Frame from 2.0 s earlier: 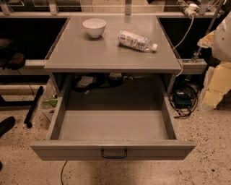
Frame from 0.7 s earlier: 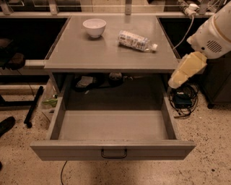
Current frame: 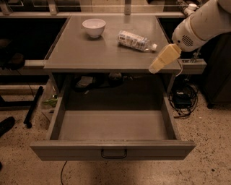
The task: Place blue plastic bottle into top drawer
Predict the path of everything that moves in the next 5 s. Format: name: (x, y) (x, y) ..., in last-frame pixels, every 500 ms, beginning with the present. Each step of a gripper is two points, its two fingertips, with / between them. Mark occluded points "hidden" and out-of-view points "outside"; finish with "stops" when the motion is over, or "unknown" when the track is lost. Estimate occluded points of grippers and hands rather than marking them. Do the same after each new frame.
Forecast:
robot gripper: (152, 70)/(174, 34) (152, 69)/(176, 36) (153, 68)/(177, 37) (153, 67)/(178, 38) (152, 64)/(178, 37) (152, 61)/(178, 36) (149, 59)/(176, 35) (145, 57)/(171, 36) (141, 55)/(166, 36) (139, 53)/(164, 35) (138, 51)/(162, 35)

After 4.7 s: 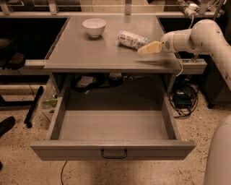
clear plastic bottle with blue and white label: (136, 42) (136, 42) (136, 42) (136, 42) (136, 42) (136, 41) (136, 41) (144, 41) (153, 42) (158, 45) (159, 50)
robot gripper: (139, 52)/(163, 35) (137, 50)/(161, 34) (135, 50)/(158, 34) (132, 49)/(155, 33) (130, 49)/(153, 33) (131, 48)/(150, 34) (134, 46)/(144, 37) (142, 46)/(153, 37) (150, 49)/(162, 39) (156, 53)/(167, 42) (158, 60)/(169, 46)

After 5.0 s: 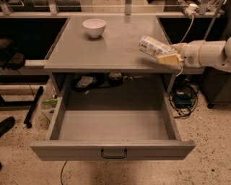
clear plastic bottle with blue and white label: (159, 50) (159, 54) (153, 64) (143, 76) (135, 95) (126, 108) (120, 114) (118, 117) (118, 116) (119, 114) (120, 114)
robot gripper: (158, 60)/(169, 46) (158, 64)/(168, 49) (153, 74)/(161, 58) (145, 86)/(151, 69) (138, 105)/(142, 86) (128, 116)/(132, 99) (123, 122)/(126, 106) (120, 125)/(124, 109) (120, 124)/(124, 108) (121, 122)/(125, 106) (125, 124)/(131, 101)

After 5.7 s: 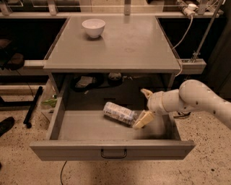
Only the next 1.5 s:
robot gripper: (135, 127)/(142, 90) (149, 121)/(155, 82) (159, 118)/(166, 75) (164, 117)/(172, 71)

